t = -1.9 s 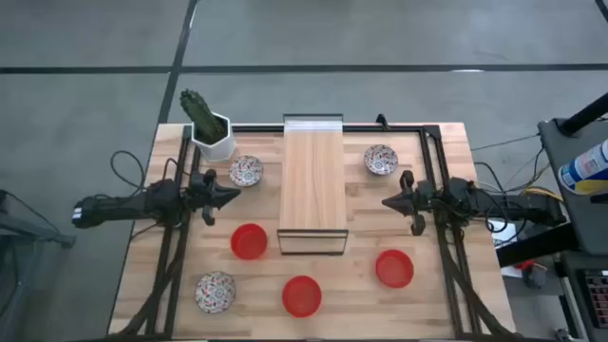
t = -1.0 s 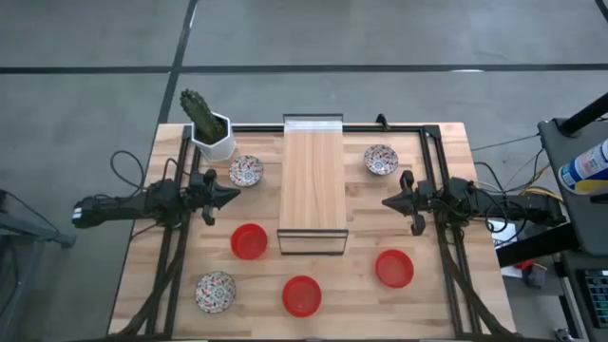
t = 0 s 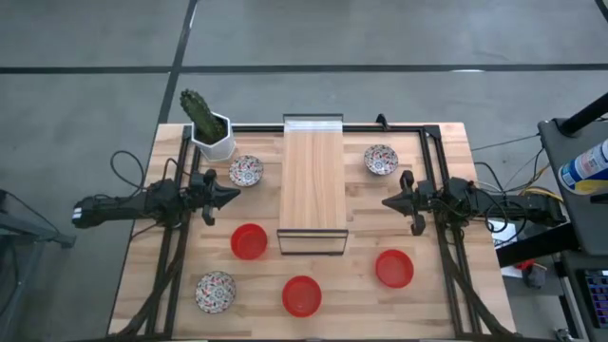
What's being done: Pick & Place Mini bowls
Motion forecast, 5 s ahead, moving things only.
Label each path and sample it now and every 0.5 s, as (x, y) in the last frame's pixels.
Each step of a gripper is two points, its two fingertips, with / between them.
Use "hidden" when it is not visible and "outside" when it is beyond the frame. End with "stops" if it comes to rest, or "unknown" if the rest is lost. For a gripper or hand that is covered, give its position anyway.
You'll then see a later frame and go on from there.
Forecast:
patterned mini bowl: (381, 160) (381, 160) (381, 160) (381, 160) (381, 160) (381, 160) (380, 156) (379, 153) (373, 148) (349, 140) (327, 134)
robot's right gripper: (382, 203)/(382, 203) (382, 201)/(382, 200) (384, 186)/(384, 186) (383, 185)/(383, 185) (390, 173)/(395, 178) (394, 160)/(400, 165) (390, 163)/(395, 167) (391, 164)/(392, 164) (389, 151)/(389, 151) (369, 135)/(370, 135) (332, 134)/(332, 134)

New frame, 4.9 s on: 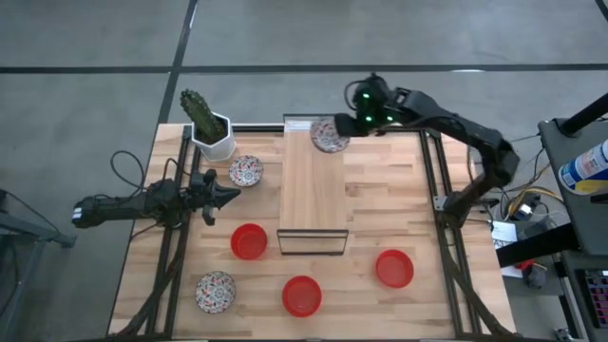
patterned mini bowl: (330, 134) (316, 135) stops
robot's right gripper: (338, 135)/(338, 135) (327, 131)/(327, 131) (324, 133)/(324, 133) (323, 134)/(325, 134) (320, 133)/(328, 130) (331, 139)/(338, 132) (356, 188)/(356, 176) (381, 239)/(379, 227) (395, 255)/(394, 246) (393, 259)/(393, 250) (393, 256)/(393, 255)

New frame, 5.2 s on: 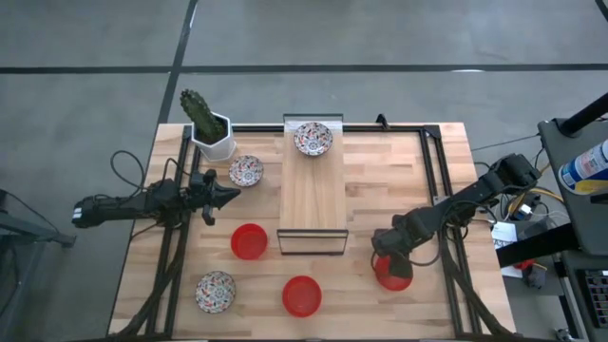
red mini bowl: (393, 271) (392, 274) (369, 242) (346, 210) (327, 185) (321, 190) (316, 195) (312, 199) stops
robot's left gripper: (239, 193)/(239, 193) (239, 193)/(239, 193) (239, 193)/(239, 193) (239, 193)/(239, 193) (239, 193)/(239, 193) (239, 193)/(239, 193) (239, 193)/(239, 193) (239, 193)/(239, 193) (239, 190)/(239, 190) (237, 182)/(237, 182) (232, 173)/(232, 172)
robot's right gripper: (394, 256)/(394, 256) (393, 258)/(393, 258) (380, 248)/(380, 248) (354, 195)/(354, 195) (334, 178)/(334, 178) (327, 181)/(327, 181) (324, 183)/(324, 183) (323, 187)/(323, 186) (319, 185)/(325, 180) (313, 178)/(319, 172) (308, 171)/(312, 166)

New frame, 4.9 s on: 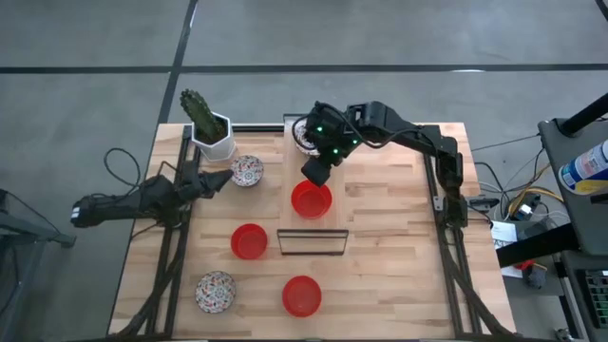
patterned mini bowl: (246, 171) (246, 171) (246, 171) (246, 171) (247, 171) (248, 171) (251, 172) (254, 173) (254, 171) (256, 171) (259, 154)
robot's left gripper: (233, 174)/(232, 172) (232, 174)/(236, 173) (227, 171)/(234, 171) (226, 174)/(233, 174) (224, 172)/(231, 172) (228, 173)/(235, 173) (236, 174)/(239, 175) (241, 170)/(241, 170) (242, 168)/(242, 168) (245, 168)/(245, 168) (244, 152)/(245, 152)
robot's right gripper: (309, 173)/(313, 166) (304, 166)/(308, 160) (303, 161)/(306, 156) (306, 158)/(309, 152) (305, 161)/(308, 156) (306, 161)/(309, 156) (307, 162)/(310, 157) (309, 163)/(312, 158) (309, 165)/(311, 160) (304, 167)/(307, 163) (295, 157)/(303, 149)

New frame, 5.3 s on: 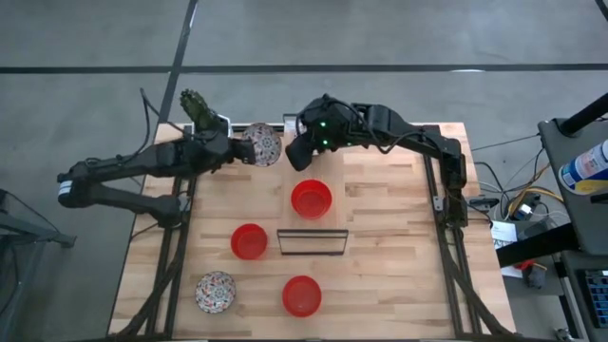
patterned mini bowl: (261, 144) (277, 141) (287, 139) (296, 137) (305, 135) (316, 130) (314, 134) stops
robot's left gripper: (249, 139)/(249, 139) (265, 131)/(265, 132) (264, 127)/(265, 128) (267, 126)/(276, 130) (265, 122)/(274, 128) (269, 148)/(276, 154) (267, 151)/(274, 158) (267, 152)/(274, 159) (265, 157)/(272, 164) (265, 157)/(272, 164) (248, 187)/(254, 196)
robot's right gripper: (288, 147)/(297, 138) (289, 138)/(299, 130) (293, 133)/(296, 131) (298, 135)/(298, 135) (320, 125)/(320, 125) (328, 125)/(328, 125) (324, 132)/(324, 132) (323, 133)/(325, 132) (320, 133)/(327, 130) (320, 126)/(327, 123) (320, 122)/(327, 118)

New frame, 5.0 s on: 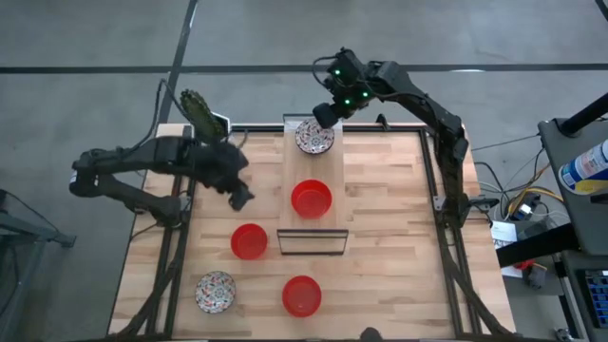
patterned mini bowl: (216, 292) (216, 292) (216, 292) (216, 292) (217, 292) (224, 294) (233, 221) (238, 162) (246, 130) (255, 130) (257, 131)
robot's left gripper: (248, 187)/(254, 196) (220, 242)/(225, 253) (204, 267)/(210, 277) (209, 274)/(215, 283) (210, 276)/(214, 282) (217, 281)/(217, 282) (218, 212)/(218, 212) (218, 146)/(218, 146) (233, 124)/(233, 124) (237, 125)/(237, 125) (241, 126)/(241, 126)
robot's right gripper: (320, 122)/(327, 118) (310, 109)/(314, 105) (305, 121)/(309, 116) (303, 127)/(307, 121) (303, 128)/(306, 123) (302, 135)/(305, 131) (298, 139)/(301, 136) (286, 131)/(289, 126) (278, 128)/(284, 120) (274, 136)/(281, 126) (277, 128)/(281, 123)

